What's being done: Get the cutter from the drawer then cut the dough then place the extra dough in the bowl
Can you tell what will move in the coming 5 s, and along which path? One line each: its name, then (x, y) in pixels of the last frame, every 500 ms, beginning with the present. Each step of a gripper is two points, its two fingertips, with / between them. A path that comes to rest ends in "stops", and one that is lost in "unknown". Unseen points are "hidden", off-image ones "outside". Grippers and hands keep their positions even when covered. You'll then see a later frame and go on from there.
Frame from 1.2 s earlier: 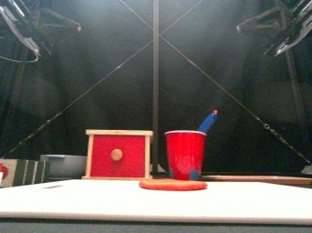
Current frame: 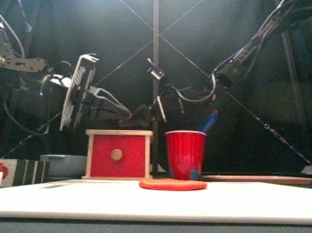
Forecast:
robot's left gripper: (122, 113)/(123, 111) (115, 125)/(119, 117) (106, 139)/(120, 115) (104, 154)/(121, 129) (104, 160)/(121, 136) (104, 159)/(121, 138) (103, 159)/(118, 141) (107, 163)/(123, 145) (107, 163)/(121, 147) (107, 164)/(121, 147) (106, 161)/(121, 143)
robot's right gripper: (122, 120)/(122, 120) (116, 130)/(116, 130) (113, 132)/(113, 132) (111, 131)/(111, 131) (110, 130)/(110, 130) (108, 129)/(108, 129) (106, 129)/(106, 129) (106, 128)/(106, 128) (105, 128)/(105, 128) (106, 130)/(106, 130) (108, 131)/(108, 131)

